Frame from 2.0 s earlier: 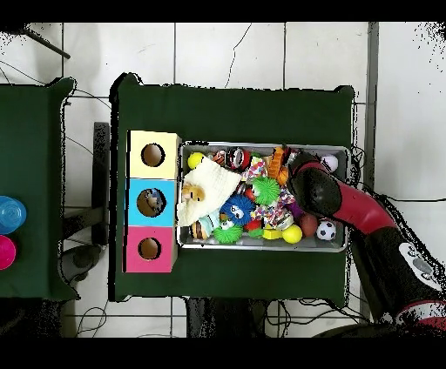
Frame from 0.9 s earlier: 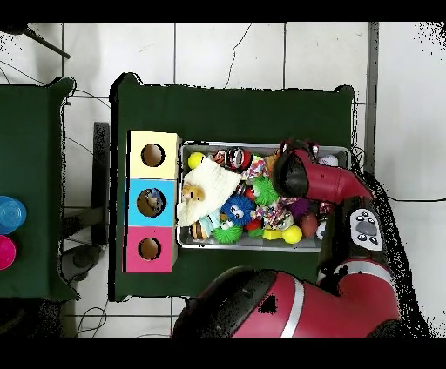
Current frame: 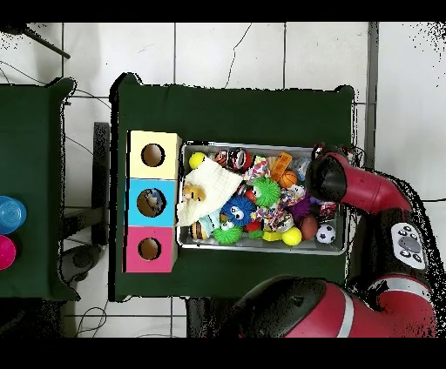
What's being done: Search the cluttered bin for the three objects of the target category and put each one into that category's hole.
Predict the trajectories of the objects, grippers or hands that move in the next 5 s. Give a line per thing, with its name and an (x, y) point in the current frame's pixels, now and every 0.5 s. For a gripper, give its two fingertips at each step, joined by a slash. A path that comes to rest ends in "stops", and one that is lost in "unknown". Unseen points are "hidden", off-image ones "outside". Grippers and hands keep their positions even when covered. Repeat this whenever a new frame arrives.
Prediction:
gripper: (328, 144)/(342, 145) (337, 151)/(351, 153) (337, 155)/(351, 159) (328, 162)/(341, 167) (316, 167)/(328, 172) (312, 169)/(324, 175) (311, 169)/(323, 174) (311, 164)/(322, 169) (300, 167)/(311, 171) stops

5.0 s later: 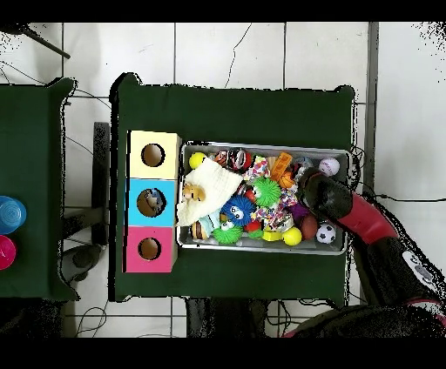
gripper: (298, 167)/(308, 172) (297, 167)/(308, 171) (299, 165)/(311, 168) (299, 165)/(311, 168) (299, 165)/(311, 168) (298, 165)/(311, 168) (298, 165)/(310, 168) (307, 167)/(308, 167) (306, 166)/(307, 166) (308, 164)/(309, 164) (313, 162)/(314, 162)

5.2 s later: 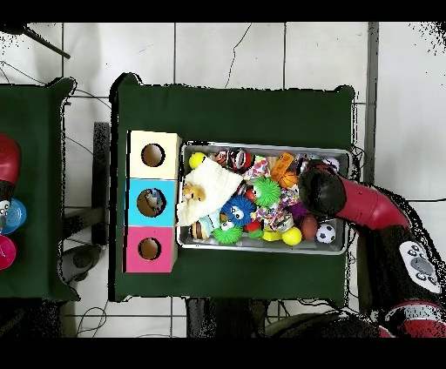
gripper: (314, 161)/(315, 161) (321, 158)/(321, 158) (328, 153)/(328, 153) (326, 160)/(326, 160) (317, 165)/(324, 166) (311, 168)/(325, 172) (308, 166)/(321, 169) (301, 171)/(314, 173) (300, 174)/(313, 175) (303, 168)/(317, 168) (305, 163)/(318, 163)

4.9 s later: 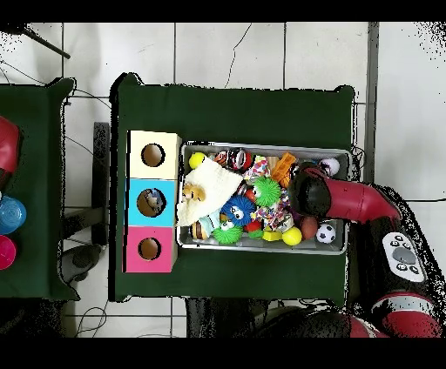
gripper: (305, 163)/(318, 163) (307, 162)/(321, 162) (313, 165)/(326, 166) (311, 165)/(325, 166) (298, 163)/(311, 163) (288, 165)/(302, 165) (289, 172)/(302, 171) (294, 170)/(306, 167) (299, 168)/(311, 164) (308, 168)/(320, 165) (311, 166)/(324, 165)

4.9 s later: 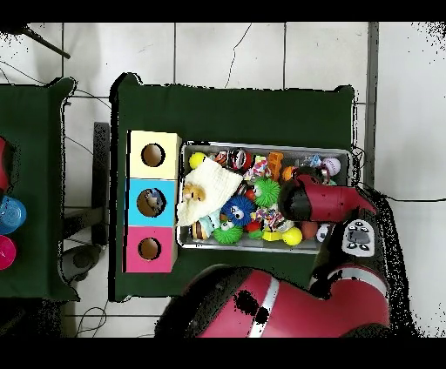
gripper: (312, 166)/(325, 164) (310, 165)/(324, 166) (309, 161)/(322, 162) (304, 163)/(317, 164) (302, 162)/(314, 163) (303, 162)/(315, 163) (305, 159)/(317, 161) (305, 159)/(305, 159) (305, 159)/(305, 159) (304, 159)/(316, 161) (304, 160)/(316, 161)

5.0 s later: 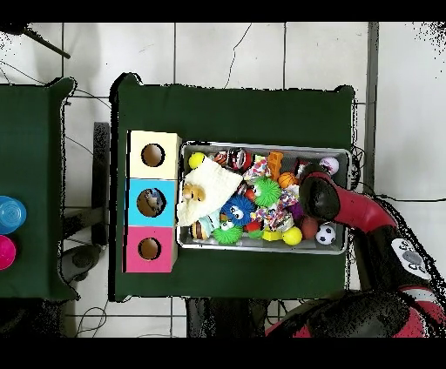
gripper: (304, 160)/(316, 161) (303, 159)/(316, 160) (297, 162)/(309, 163) (295, 166)/(308, 166) (299, 164)/(311, 163) (306, 164)/(319, 162) (308, 166)/(320, 164) (308, 166)/(321, 165) (307, 169)/(320, 169) (306, 182)/(318, 183) (306, 182)/(318, 184)

